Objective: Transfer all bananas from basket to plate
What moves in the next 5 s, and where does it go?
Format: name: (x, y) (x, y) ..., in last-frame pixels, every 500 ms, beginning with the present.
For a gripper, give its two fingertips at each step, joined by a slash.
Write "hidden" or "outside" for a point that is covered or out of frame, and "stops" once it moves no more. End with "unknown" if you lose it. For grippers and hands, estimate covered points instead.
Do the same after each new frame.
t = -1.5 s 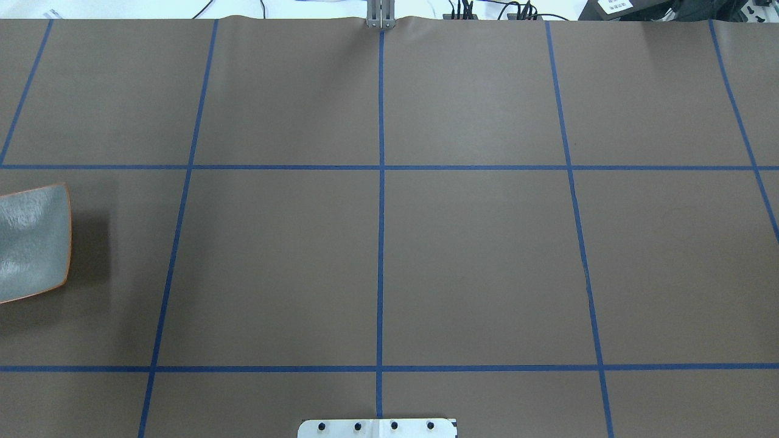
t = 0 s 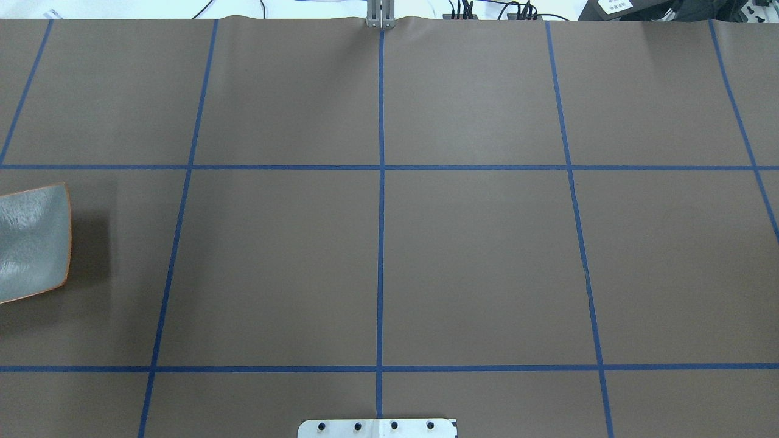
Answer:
curved yellow banana: hidden hidden hidden hidden (749, 71) (621, 55) (480, 86) (392, 116) (363, 123) (334, 130) (317, 135)
robot's left gripper: outside outside outside outside (36, 87)/(78, 72) (114, 85)/(155, 63) (168, 83)/(207, 53) (206, 68)/(244, 32) (245, 85)/(282, 51) (277, 103)/(316, 73) (298, 121)/(334, 93)
robot's right gripper: outside outside outside outside (763, 74)/(774, 78) (607, 50)/(625, 53) (471, 86)/(489, 93) (376, 120)/(395, 128) (331, 137)/(350, 145) (313, 137)/(333, 144) (309, 132)/(330, 140)

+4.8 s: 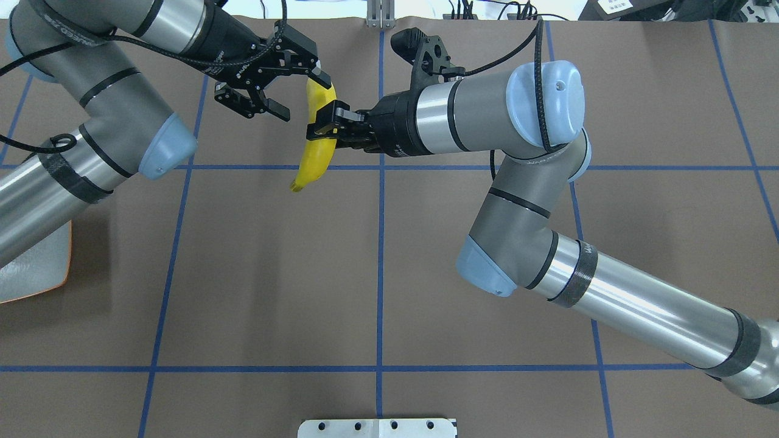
curved yellow banana: (318, 134) (317, 136) (316, 138) (298, 148) (235, 179) (138, 202) (75, 219) (39, 233) (10, 246) stops
robot's left gripper: (290, 114)/(328, 85) (305, 122)/(339, 96) (316, 123)/(341, 104) (321, 124)/(338, 110) (263, 158)/(280, 145) (143, 187)/(157, 173) (75, 201)/(91, 187) (32, 224)/(53, 213) (11, 232)/(32, 221) outside/(17, 221) outside/(23, 214)
robot's right gripper: (310, 134)/(331, 142) (306, 135)/(326, 142) (305, 137)/(325, 144) (314, 137)/(349, 150) (382, 146)/(418, 161) (467, 133)/(499, 148) (514, 123)/(547, 135) (536, 112)/(571, 122) (540, 107)/(576, 118) (540, 107)/(575, 117) (547, 101)/(582, 112)

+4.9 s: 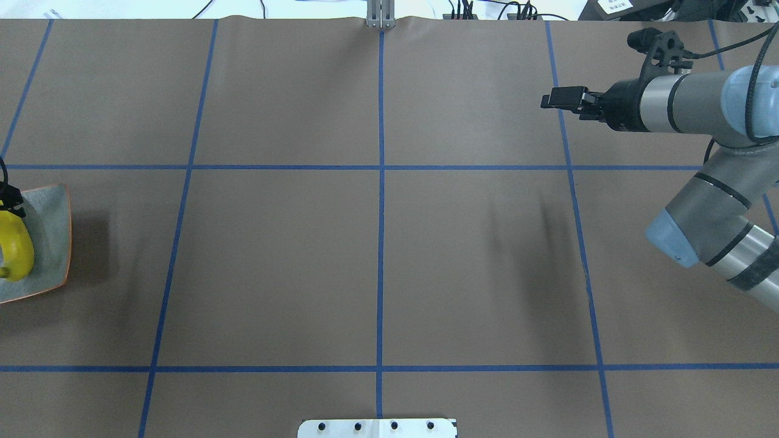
robot's left gripper: outside/(22, 215) outside/(37, 202) (14, 190)/(61, 171) (27, 173)/(73, 153) (30, 171)/(75, 150) (31, 171)/(76, 150) (32, 169)/(77, 148) (33, 167)/(78, 147) (27, 161)/(72, 143) (19, 153)/(65, 137) (19, 153)/(64, 137)
robot's right gripper: (544, 103)/(579, 114) (596, 85)/(632, 97) (720, 111)/(760, 117) outside outside outside outside outside outside stops

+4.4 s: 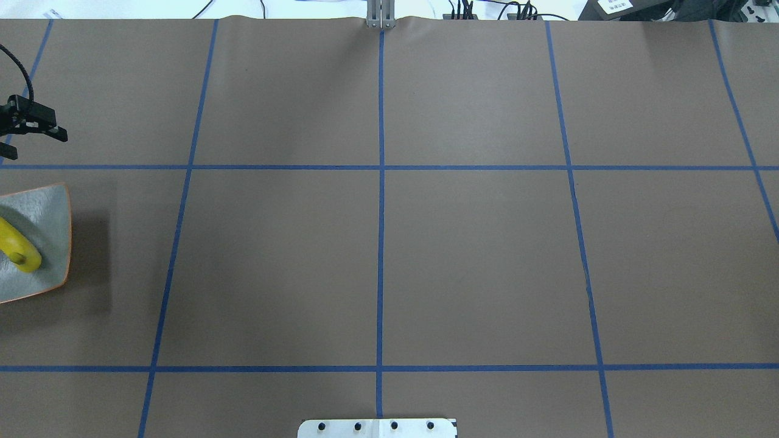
robot's left gripper: (19, 154)/(65, 138) (19, 153)/(64, 137) (19, 153)/(65, 137) (19, 153)/(64, 137) (19, 153)/(65, 137) (19, 153)/(65, 137) (24, 149)/(70, 132) (55, 120)/(99, 101) (108, 93)/(148, 69) (151, 92)/(188, 64) (174, 93)/(211, 63)
robot's right gripper: outside outside outside outside outside outside outside outside (710, 58)/(723, 67) (614, 61)/(631, 69) (532, 71)/(550, 82)

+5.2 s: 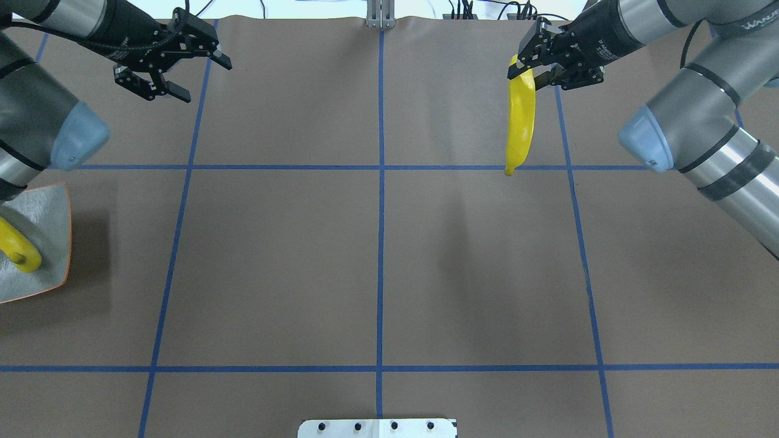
straighter yellow banana: (521, 113) (481, 132) (442, 151) (411, 166) (405, 170) (399, 174) (396, 177) (396, 178) (396, 182) (378, 177) (268, 168)
robot's left gripper: (192, 97)/(229, 68) (248, 126)/(284, 99) (313, 154)/(346, 135) (339, 168)/(370, 154) (372, 189)/(401, 178) (379, 192)/(408, 182) (381, 194)/(408, 185) (390, 194)/(415, 185) (404, 198)/(417, 193) (398, 196)/(412, 191) (289, 177)/(299, 171)
robot's right gripper: (508, 78)/(526, 89) (448, 103)/(466, 116) (409, 119)/(428, 134) (400, 122)/(419, 137) (391, 124)/(410, 139) (388, 128)/(407, 143) (386, 131)/(405, 146) (384, 133)/(403, 148) (382, 129)/(406, 148) (401, 115)/(439, 148) (468, 101)/(501, 134)

